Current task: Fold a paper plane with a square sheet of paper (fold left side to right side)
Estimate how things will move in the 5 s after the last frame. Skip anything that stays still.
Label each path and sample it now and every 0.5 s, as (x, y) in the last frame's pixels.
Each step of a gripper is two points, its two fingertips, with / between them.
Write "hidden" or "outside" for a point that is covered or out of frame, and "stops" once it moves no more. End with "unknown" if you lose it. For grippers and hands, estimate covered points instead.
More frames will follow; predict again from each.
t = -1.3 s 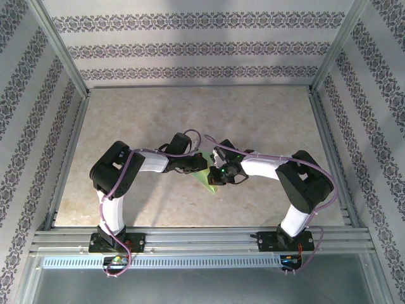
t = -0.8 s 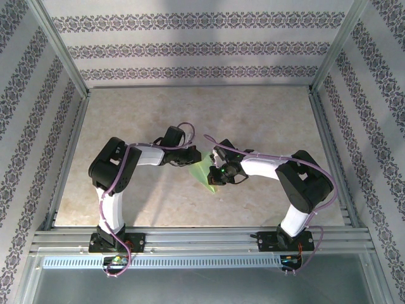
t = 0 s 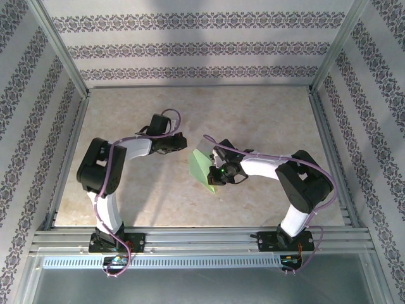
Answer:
robot's left gripper: (186, 145)/(187, 145) (204, 159)/(205, 159) stops
robot's right gripper: (210, 184)/(211, 184) (211, 184)/(211, 184) (210, 183)/(211, 183) (211, 174)/(211, 175) (205, 173)/(205, 173) (203, 172)/(204, 172) (202, 173)/(203, 173) (206, 178)/(206, 178) (206, 176)/(207, 176) (205, 182)/(205, 182) (206, 184)/(206, 184)

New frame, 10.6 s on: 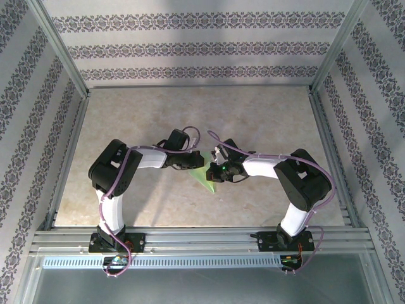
robot's left gripper: (203, 164)/(204, 164) (193, 149)/(193, 149) (184, 141)/(185, 141) (205, 164)/(205, 164) (205, 165)/(205, 165) (205, 164)/(205, 164) (206, 164)/(206, 164) (206, 163)/(206, 163) (206, 152)/(210, 152) (181, 148)/(188, 147) (180, 148)/(188, 147)
robot's right gripper: (208, 179)/(208, 179) (208, 179)/(208, 179) (209, 180)/(209, 180) (209, 180)/(209, 180) (207, 177)/(208, 177) (205, 177)/(206, 177) (212, 186)/(212, 186) (217, 191)/(217, 191) (222, 176)/(228, 178) (212, 169)/(218, 169) (212, 166)/(213, 166)

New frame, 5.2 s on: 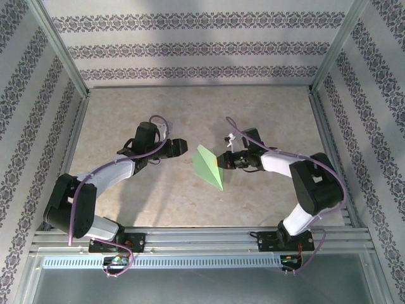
light green folded paper: (208, 167) (220, 135) (212, 135) (207, 134) (208, 132) (209, 133) (210, 134) (212, 135) hidden hidden (214, 160)
robot's left gripper: (180, 147)/(188, 146) (187, 126)/(190, 125) (203, 122)/(204, 124) (207, 125)/(207, 126) (207, 124)/(207, 124) (207, 124)/(207, 124) (209, 126)/(209, 126) (205, 127)/(208, 128) (159, 124)/(173, 126) (121, 134)/(141, 131) (123, 136)/(142, 134)
robot's right gripper: (215, 164)/(215, 164) (227, 139)/(227, 139) (221, 138)/(222, 138) (217, 138)/(217, 138) (223, 136)/(226, 134) (218, 148)/(223, 145) (214, 140)/(216, 139) (218, 139)/(218, 139) (218, 144)/(218, 143) (218, 150)/(218, 150) (209, 163)/(214, 158)

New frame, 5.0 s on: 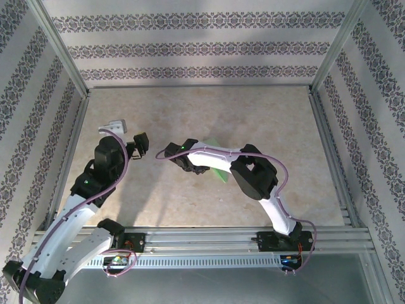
light green folded paper: (214, 160) (213, 160) (213, 160) (213, 160) (214, 160) (212, 158) (200, 151) (202, 157) (202, 162) (203, 167) (205, 171)
robot's left gripper: (123, 136)/(142, 134) (137, 138)/(156, 137) (166, 146)/(179, 143) (191, 160)/(199, 154) (201, 154)/(205, 150) (203, 152)/(203, 152) (191, 142)/(192, 142) (195, 147)/(195, 147) (193, 152)/(193, 152) (193, 154)/(193, 154) (176, 156)/(183, 157)
robot's right gripper: (208, 163)/(214, 158) (208, 163)/(224, 155) (233, 152)/(255, 154) (251, 149)/(266, 160) (252, 150)/(267, 160) (249, 150)/(262, 159) (226, 155)/(235, 158) (207, 157)/(211, 157) (208, 154)/(209, 154) (208, 150)/(208, 150) (210, 158)/(210, 158)

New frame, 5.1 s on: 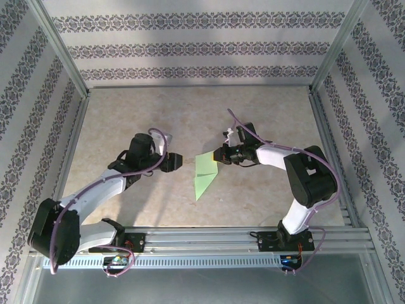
light green folded paper: (205, 172) (206, 174) (207, 175) (207, 175) (207, 174) (207, 173) (209, 170) (211, 169) stops
robot's left gripper: (175, 157)/(183, 159) (205, 180)/(213, 189) (207, 182)/(214, 191) (206, 185)/(208, 188) (208, 188)/(209, 189) (207, 182)/(207, 182) (210, 178)/(210, 178) (212, 176)/(212, 176) (212, 175)/(213, 175) (213, 176)/(213, 175) (208, 175)/(212, 173)
robot's right gripper: (212, 159)/(212, 159) (215, 163)/(215, 163) (216, 164)/(216, 164) (217, 164)/(217, 164) (232, 154)/(236, 158) (246, 157)/(254, 163) (229, 160)/(236, 164) (217, 162)/(224, 166) (213, 161)/(219, 164) stops

